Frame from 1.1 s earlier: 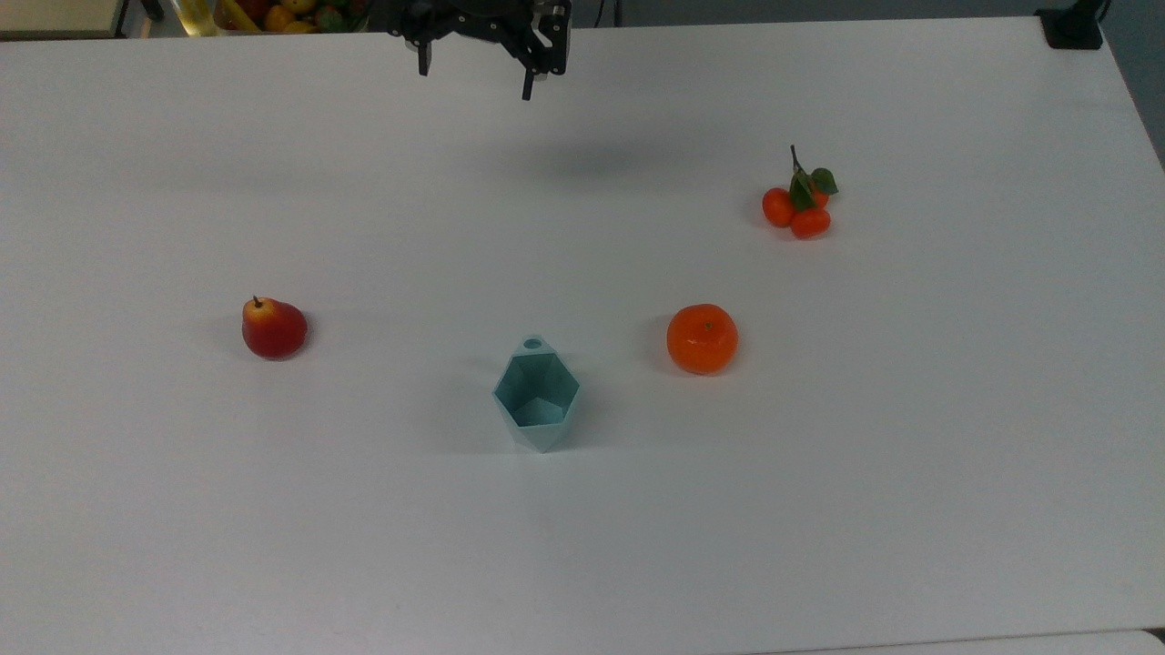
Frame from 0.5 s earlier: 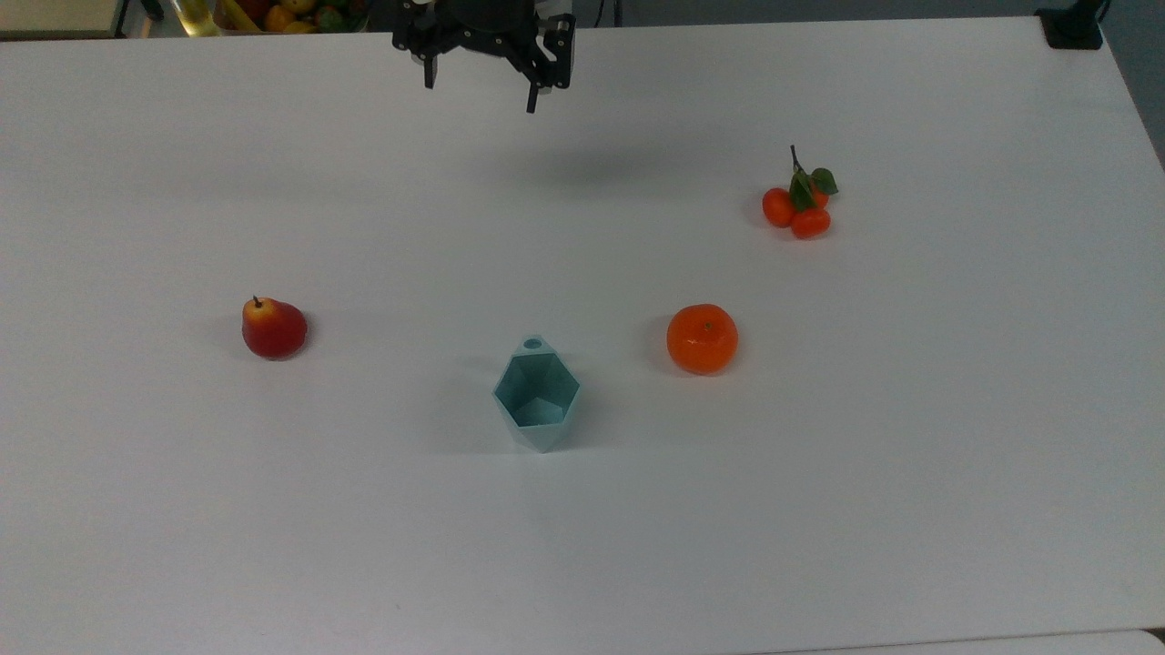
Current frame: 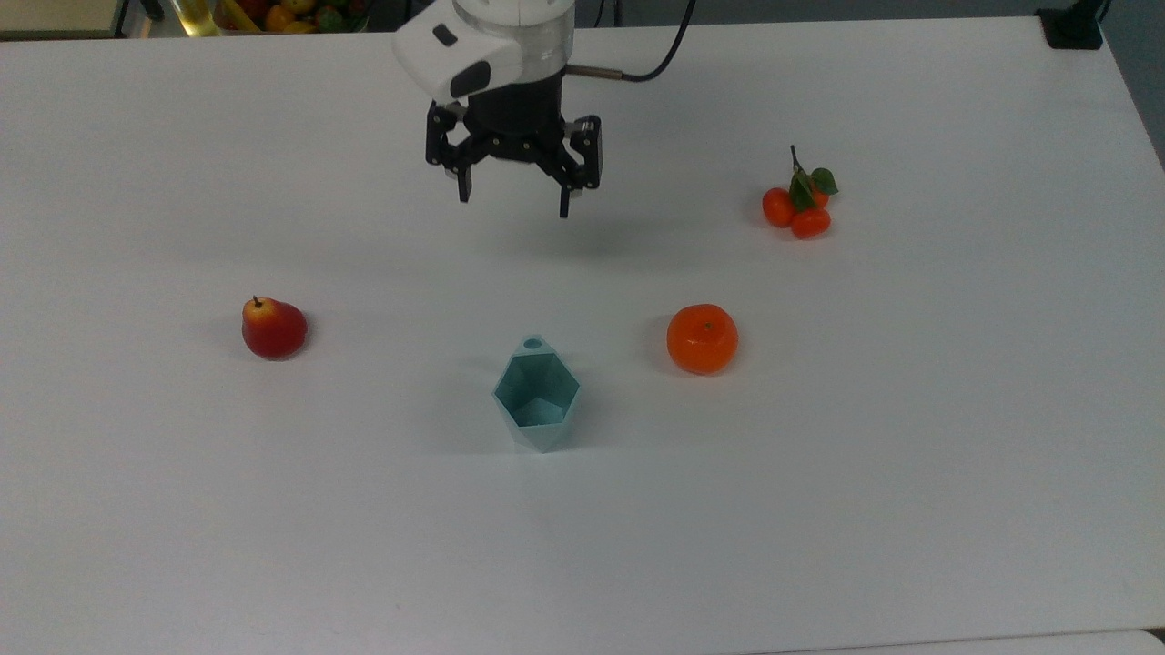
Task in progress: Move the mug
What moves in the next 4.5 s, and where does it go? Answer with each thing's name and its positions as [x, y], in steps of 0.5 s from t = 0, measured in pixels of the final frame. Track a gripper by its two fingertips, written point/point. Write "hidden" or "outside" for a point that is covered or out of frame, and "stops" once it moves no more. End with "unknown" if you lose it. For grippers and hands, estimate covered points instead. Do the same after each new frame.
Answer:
teal hexagonal mug: [537, 395] [537, 395] [537, 395] [535, 393] [529, 365] [505, 253] [493, 217] stops
gripper: [469, 198]/[560, 212] [478, 293]/[565, 302] [491, 350]/[567, 351] [516, 362]/[542, 362] [515, 347]/[540, 347] [499, 210]/[523, 214] [489, 184]/[512, 188] [474, 170]/[520, 181] [449, 138]/[534, 157] [429, 80]/[527, 103]

